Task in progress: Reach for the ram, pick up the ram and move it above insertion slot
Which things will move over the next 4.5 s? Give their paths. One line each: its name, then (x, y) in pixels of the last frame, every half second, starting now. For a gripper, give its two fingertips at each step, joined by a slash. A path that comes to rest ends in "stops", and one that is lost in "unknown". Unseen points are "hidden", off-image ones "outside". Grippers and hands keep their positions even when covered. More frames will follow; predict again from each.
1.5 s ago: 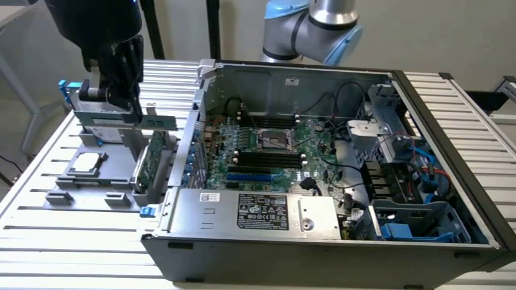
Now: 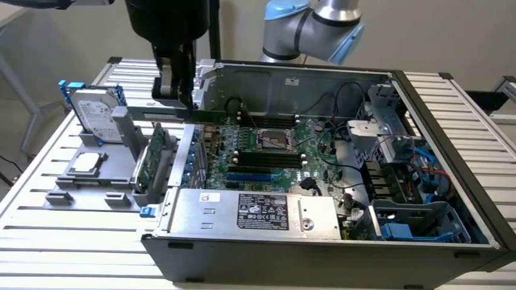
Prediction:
green RAM stick: (172, 115) (190, 116) (211, 116) (231, 115) (240, 112) (249, 107) (258, 102) (264, 96) (269, 90) (269, 86)
gripper: (194, 114)/(193, 115) (211, 114)/(210, 116) (227, 115)/(227, 117) (243, 115)/(243, 117) (257, 113)/(257, 114) (266, 108)/(266, 109) (273, 102)/(274, 103) (280, 97)/(280, 98) (283, 91)/(284, 92) (284, 86)/(284, 87)

